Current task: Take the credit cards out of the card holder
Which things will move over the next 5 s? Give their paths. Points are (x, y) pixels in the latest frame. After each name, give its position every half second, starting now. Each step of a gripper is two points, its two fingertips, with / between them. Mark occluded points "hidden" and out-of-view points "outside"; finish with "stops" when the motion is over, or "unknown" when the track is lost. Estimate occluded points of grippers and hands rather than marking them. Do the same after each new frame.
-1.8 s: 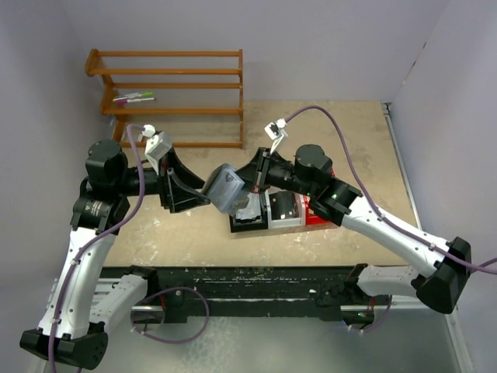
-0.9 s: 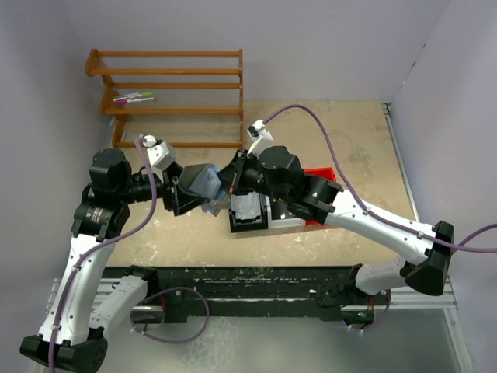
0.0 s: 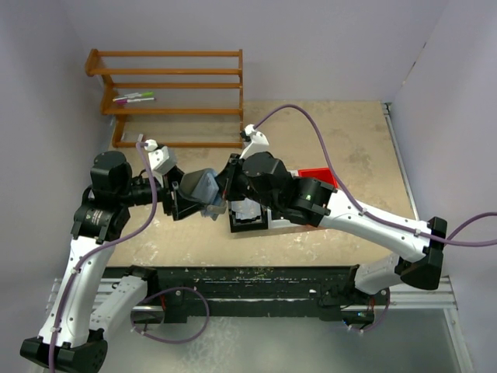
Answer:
robot's left gripper: (204, 188)/(209, 205) (205, 190)/(210, 207) (203, 190)/(209, 206) (201, 185)/(210, 202) (204, 192)/(209, 209) (205, 189)/(210, 208) (202, 188)/(208, 203) (201, 185)/(208, 200) (201, 186)/(206, 196) (196, 181)/(201, 188) (208, 191)/(208, 193)
robot's right gripper: (210, 179)/(210, 179) (212, 179)/(212, 179) (209, 178)/(209, 178) (206, 176)/(206, 176) (215, 181)/(215, 181) (211, 177)/(211, 177) (211, 176)/(211, 176) (211, 175)/(211, 175) (212, 175)/(212, 175) (216, 181)/(216, 181) (217, 186)/(221, 184)

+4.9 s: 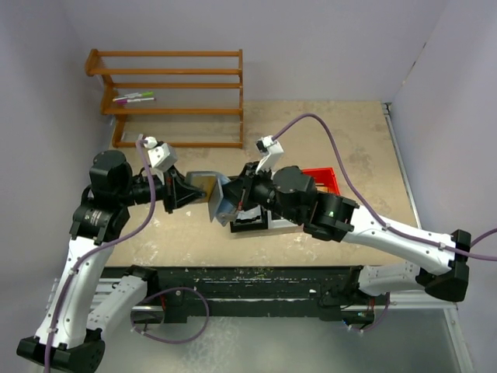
grey card holder: (213, 194) (214, 182) (215, 183) (220, 193) (221, 198) (220, 197) (219, 184) (219, 176) (218, 177) stops
gold credit card: (203, 189) (199, 180) (199, 182) (206, 189) (209, 195) (210, 195) (209, 184) (209, 176) stops
robot's left gripper: (207, 192)/(207, 193) (203, 182)/(204, 183) (203, 184)/(204, 186) (212, 193)/(212, 194) (213, 195)/(211, 205) (212, 198)/(212, 199) (209, 180)/(210, 180) (212, 179)/(212, 179) (212, 179)/(212, 180) (211, 183)/(211, 186) (211, 190)/(209, 193)
robot's right gripper: (216, 187)/(217, 187) (241, 169)/(260, 167) (234, 162)/(254, 158) (221, 192)/(222, 191) (224, 203)/(224, 203) (228, 199)/(232, 189) (238, 167)/(246, 162) (219, 190)/(224, 188) (214, 186)/(217, 185) (212, 186)/(212, 186) (217, 187)/(217, 187)

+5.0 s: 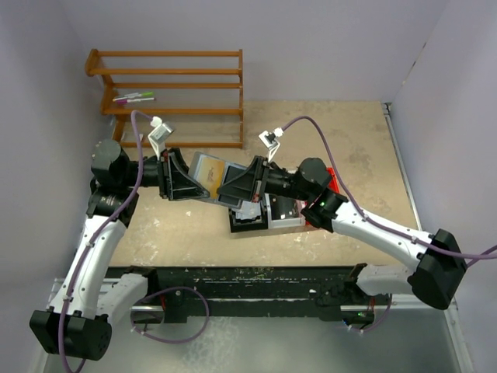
grey card holder: (218, 180) (219, 180) (218, 177) (218, 177) (221, 182) (205, 182) (198, 221) stops
gold credit card: (210, 177) (213, 178) (213, 176) (217, 179) (242, 190) (299, 188) (322, 194) (319, 200) stops
robot's left gripper: (211, 190)/(209, 193) (210, 189)/(210, 191) (210, 187)/(210, 188) (210, 188)/(210, 189) (211, 188)/(211, 188) (199, 186)/(200, 187) (185, 206)/(188, 210) (182, 184)/(193, 206) (172, 164)/(190, 179) (158, 166)/(181, 175) (157, 178)/(181, 185)
robot's right gripper: (217, 187)/(217, 187) (220, 189)/(220, 189) (220, 184)/(220, 182) (222, 185)/(222, 185) (244, 195)/(244, 195) (302, 198)/(302, 198) (324, 199)/(324, 199) (317, 199)/(318, 199) (319, 187)/(345, 194) (348, 171)/(374, 188) (356, 186)/(381, 203)

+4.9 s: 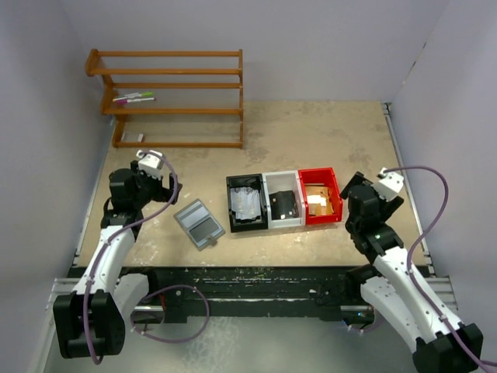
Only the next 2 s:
robot's left gripper: (157, 177)/(182, 185) (157, 197)/(181, 203) (151, 199)/(177, 204) stops
robot's right gripper: (356, 186)/(381, 203) (362, 189)/(385, 206) (362, 189)/(387, 206) (349, 189)/(378, 197) (338, 198)/(366, 202)

